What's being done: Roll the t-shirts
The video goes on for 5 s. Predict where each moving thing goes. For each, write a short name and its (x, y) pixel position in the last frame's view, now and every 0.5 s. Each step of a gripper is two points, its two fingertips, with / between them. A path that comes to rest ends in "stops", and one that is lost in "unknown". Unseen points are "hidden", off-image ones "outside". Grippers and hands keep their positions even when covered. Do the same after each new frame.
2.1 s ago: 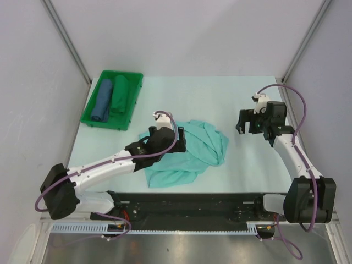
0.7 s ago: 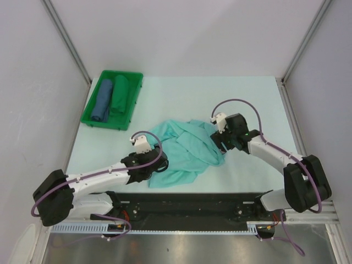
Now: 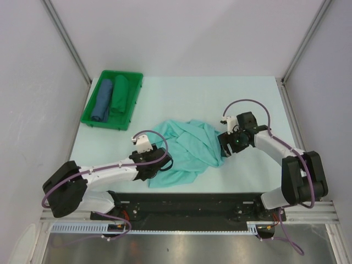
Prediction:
turquoise t-shirt: (186, 151) (186, 151) (187, 149) (194, 141) (199, 140) (199, 133) (203, 93) (218, 78) (212, 109) stops
robot's left gripper: (145, 161)/(156, 157) (141, 161)/(155, 155) (149, 156)/(149, 156) (149, 121)/(159, 117) (157, 138)/(166, 135) (163, 124)/(163, 124) (137, 55)/(137, 55) (147, 84)/(148, 84) (155, 133)/(167, 129) (157, 120)/(166, 116) (158, 118)/(165, 115)
robot's right gripper: (221, 155)/(233, 149) (215, 159)/(225, 153) (224, 148)/(224, 148) (237, 100)/(237, 100) (239, 108)/(239, 108) (243, 105)/(243, 105) (276, 62)/(276, 62) (269, 84)/(269, 84) (257, 124)/(268, 128) (261, 135)/(272, 140) (256, 137)/(267, 141)

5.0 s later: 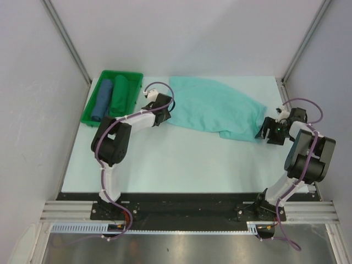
turquoise t-shirt: (212, 109) (213, 108) (216, 110) (218, 111) (218, 111) (218, 111) (218, 111) (218, 111) (218, 111) (217, 107) (220, 104)
robot's left gripper: (158, 118)/(165, 115) (159, 115)/(159, 115) (159, 91)/(165, 90) (155, 126)/(163, 125) (159, 118)/(167, 115) (161, 120)/(163, 119) (162, 119)/(162, 119) (163, 119)/(163, 119) (163, 118)/(163, 118) (159, 113)/(159, 113) (147, 90)/(147, 90)
robot's right gripper: (256, 137)/(267, 141) (258, 132)/(258, 132) (268, 102)/(268, 102) (265, 126)/(270, 127) (262, 134)/(269, 136) (258, 134)/(267, 137) (260, 127)/(269, 130) (255, 125)/(263, 127) (260, 126)/(268, 129) (266, 124)/(266, 124) (297, 96)/(297, 96)

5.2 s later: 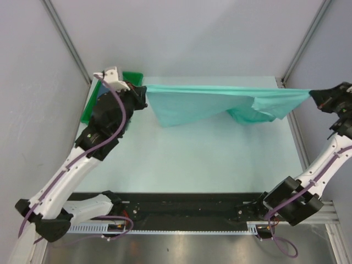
turquoise t-shirt: (222, 103) (216, 94) (211, 79) (214, 79) (207, 103) (203, 113) stops
robot's left gripper: (144, 86)/(144, 86) (142, 59)/(142, 59) (155, 31)/(155, 31) (137, 64)/(137, 64) (154, 141)/(154, 141) (153, 142)/(153, 142) (153, 142)/(153, 142) (151, 142)/(151, 142) (143, 151)/(149, 147) (148, 149)/(151, 146) (144, 148)/(144, 148)
robot's right gripper: (313, 91)/(313, 91) (288, 70)/(288, 70) (276, 43)/(276, 43) (271, 76)/(271, 76) (255, 137)/(255, 137) (255, 139)/(265, 138) (244, 157)/(252, 153) (250, 153)/(250, 153) (251, 158)/(251, 158) (251, 157)/(251, 157) (256, 150)/(256, 150)

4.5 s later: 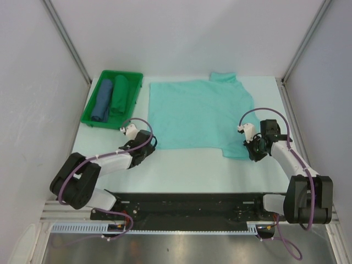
turquoise t-shirt: (205, 116) (204, 115) (204, 114) (204, 112) (204, 110) (204, 108) (204, 108) (203, 108) (203, 108) (203, 108) (204, 112)
robot's left gripper: (147, 149)/(151, 146) (145, 148)/(145, 148) (151, 126)/(151, 126) (150, 119)/(150, 119) (147, 119)/(147, 119) (146, 119)/(146, 119) (145, 118)/(149, 116) (136, 127)/(147, 121) (141, 136)/(151, 129) (143, 133)/(149, 128) (146, 132)/(146, 132)
robot's right gripper: (251, 157)/(251, 157) (255, 151)/(255, 151) (250, 134)/(250, 134) (246, 120)/(246, 120) (243, 109)/(243, 109) (243, 107)/(243, 107) (242, 108)/(246, 106) (254, 112)/(264, 110) (253, 125)/(264, 126) (250, 129)/(260, 130) (258, 129)/(258, 129)

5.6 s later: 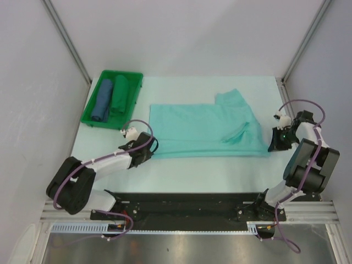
turquoise t-shirt: (208, 129) (210, 136) stops
robot's left gripper: (146, 154)/(146, 154) (138, 141)/(150, 134) (142, 121)/(153, 116) (146, 115)/(157, 110) (148, 104)/(159, 100) (150, 108)/(160, 105) (151, 110)/(160, 107) (154, 110)/(157, 109) (152, 109)/(159, 107) (150, 105)/(155, 103) (151, 107)/(155, 106)
robot's right gripper: (269, 150)/(269, 150) (268, 144)/(277, 142) (240, 146)/(244, 143) (231, 137)/(238, 133) (242, 109)/(250, 108) (242, 100)/(250, 100) (240, 98)/(248, 99) (238, 98)/(243, 98) (240, 99)/(240, 99) stops

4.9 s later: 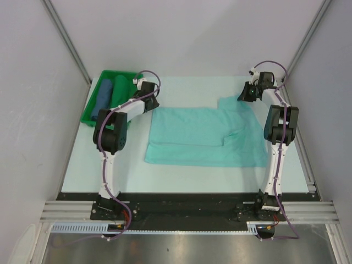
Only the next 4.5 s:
turquoise t-shirt: (210, 136) (210, 136) (210, 136) (210, 136) (210, 138) (209, 141) (209, 142) (209, 143) stops
robot's left gripper: (151, 107)/(155, 105) (153, 107)/(155, 106) (155, 107)/(155, 107) (154, 105)/(154, 105) (150, 115)/(150, 115) (148, 119)/(148, 119) (148, 126)/(148, 126) (148, 129)/(148, 129) (147, 129)/(147, 129) (148, 140)/(152, 138)
robot's right gripper: (238, 99)/(238, 99) (238, 100)/(238, 100) (239, 98)/(239, 98) (243, 95)/(243, 95) (253, 106)/(253, 106) (253, 118)/(253, 118) (256, 121)/(256, 121) (257, 123)/(257, 123) (259, 122)/(259, 122) (253, 139)/(255, 139)

